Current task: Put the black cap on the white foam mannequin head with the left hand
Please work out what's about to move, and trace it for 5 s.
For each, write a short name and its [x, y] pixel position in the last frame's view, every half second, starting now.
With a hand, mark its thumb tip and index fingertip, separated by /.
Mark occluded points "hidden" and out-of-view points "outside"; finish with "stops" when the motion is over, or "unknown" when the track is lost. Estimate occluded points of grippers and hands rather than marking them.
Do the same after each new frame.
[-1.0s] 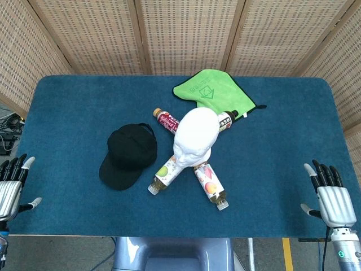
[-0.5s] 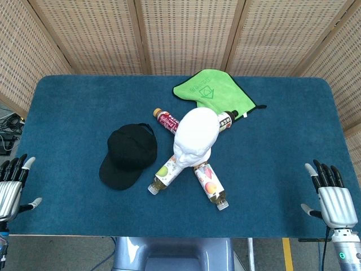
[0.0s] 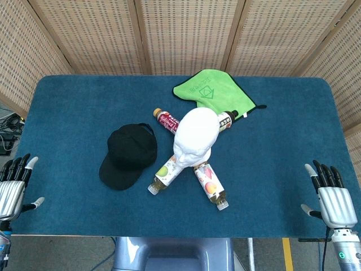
black cap: [129, 155] [129, 155] [129, 155] [129, 155] [129, 155] [129, 155] [130, 154] [129, 152] [124, 147] [111, 131] [105, 113]
left robot hand: [43, 198]/[37, 158] [54, 191]/[50, 152] [78, 189]/[82, 160] [93, 189]/[101, 165] [103, 186]/[112, 165] [107, 182]/[115, 165] [109, 179]/[116, 165] [109, 175]/[113, 163] [102, 168]/[105, 158] [89, 153]/[91, 144] [85, 138]/[87, 128]

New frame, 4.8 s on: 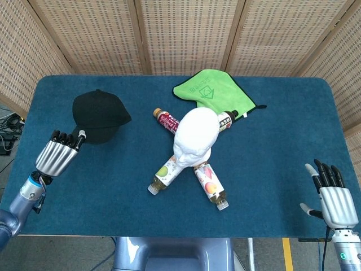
black cap: [99, 117] [116, 107] [139, 97] [176, 98] [188, 111] [194, 122] [194, 128] [193, 131] [191, 132] [192, 135] [193, 135]
left robot hand: [81, 142]/[83, 132] [91, 132]/[94, 122] [112, 123]/[115, 112] [149, 123]/[152, 111] [165, 136]/[168, 124] [174, 146]/[177, 134] [175, 151]/[178, 140] [176, 153]/[178, 142] [171, 154]/[172, 142] [170, 155]/[179, 142] [159, 157]/[181, 145]
right robot hand: [301, 204]/[306, 164] [302, 204]/[308, 164] [303, 203]/[310, 163] [308, 202]/[318, 161] stops

